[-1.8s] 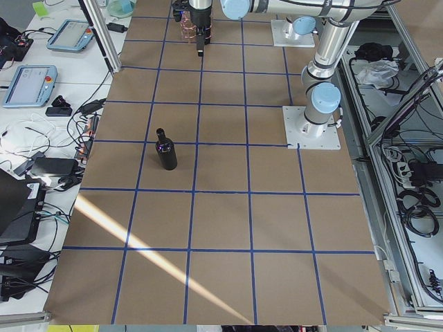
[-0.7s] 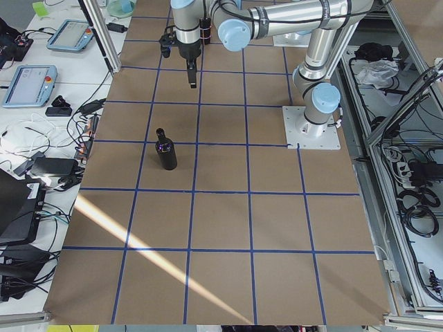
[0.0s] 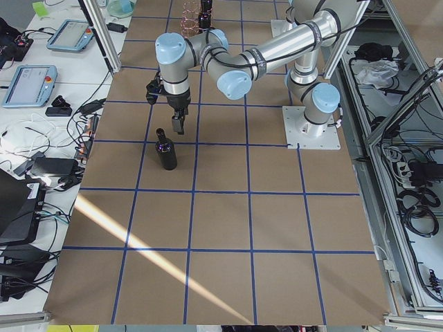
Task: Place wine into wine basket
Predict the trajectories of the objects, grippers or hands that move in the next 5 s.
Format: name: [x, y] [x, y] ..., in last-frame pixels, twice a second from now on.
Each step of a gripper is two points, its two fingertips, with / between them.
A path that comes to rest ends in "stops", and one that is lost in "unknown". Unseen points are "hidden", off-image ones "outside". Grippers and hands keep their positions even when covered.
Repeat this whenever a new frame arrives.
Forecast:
dark wine bottle: [166, 151] [166, 151] [166, 151] [166, 151] [166, 151] [171, 145] [180, 133] [199, 110] [218, 87] [230, 72] [230, 71]
robot's left gripper: [181, 133]/[186, 115] [165, 143]/[170, 124] [162, 145]/[168, 126] [162, 145]/[167, 128] [160, 141]/[164, 130] [161, 138]/[163, 131] [177, 118]/[179, 112] [199, 83]/[200, 78] [221, 59]/[220, 54] [230, 57]/[230, 53] [230, 56]/[230, 51]

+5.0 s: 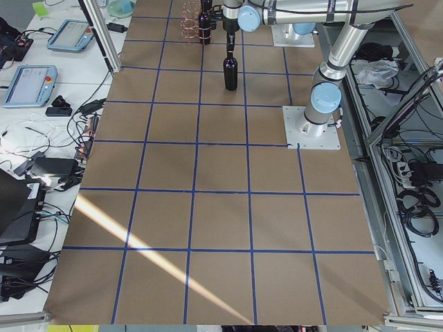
robot's left gripper: [230, 56]/[230, 51] [229, 55]/[229, 51] [227, 54]/[226, 47] [223, 52]/[219, 39] [221, 46]/[217, 33] [226, 44]/[222, 31] [225, 44]/[221, 31] [221, 46]/[217, 32] stops
robot's right gripper: outside outside outside outside outside [230, 25]/[233, 15] [232, 44]/[234, 34] [232, 49]/[234, 38] [229, 55]/[231, 45] [230, 61]/[232, 54] [232, 61]/[234, 53]

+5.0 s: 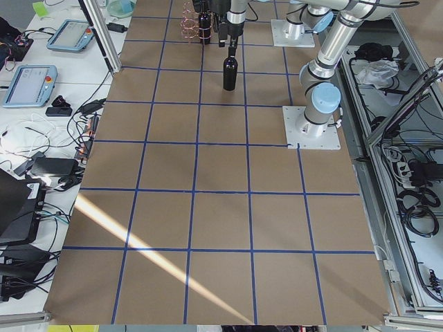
robot's left gripper: [222, 47]/[218, 33] [222, 47]/[218, 33] [222, 47]/[218, 33] [222, 47]/[218, 33] [222, 47]/[218, 33] [223, 48]/[219, 34] [230, 47]/[225, 34] [212, 47]/[213, 33] stops
robot's right gripper: [232, 61]/[234, 53] [232, 60]/[233, 53] [231, 58]/[232, 52] [231, 57]/[232, 53] [228, 49]/[229, 45] [229, 16]/[230, 12] outside outside outside outside outside

